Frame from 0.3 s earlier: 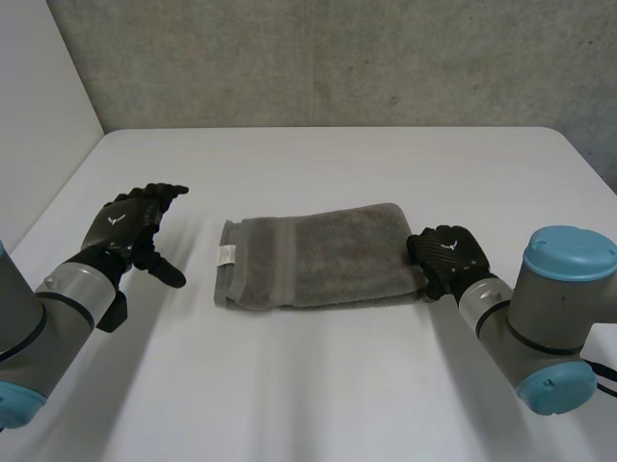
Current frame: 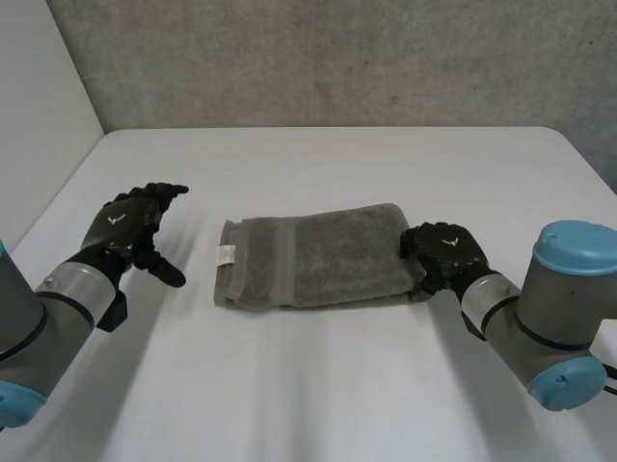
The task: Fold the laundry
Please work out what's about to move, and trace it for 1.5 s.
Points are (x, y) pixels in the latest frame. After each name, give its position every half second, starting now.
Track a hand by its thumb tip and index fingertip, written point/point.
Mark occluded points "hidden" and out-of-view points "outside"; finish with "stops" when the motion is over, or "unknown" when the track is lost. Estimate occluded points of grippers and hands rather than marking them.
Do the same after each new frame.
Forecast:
gray towel: (319, 259) (336, 267) (322, 272) (309, 274)
left hand: (180, 282)/(186, 190) (179, 253)/(185, 152) (200, 198)/(207, 82) (244, 234)/(255, 132)
right hand: (415, 295)/(404, 253) (437, 289)/(420, 252) (328, 307)/(306, 282) (318, 317)/(289, 261)

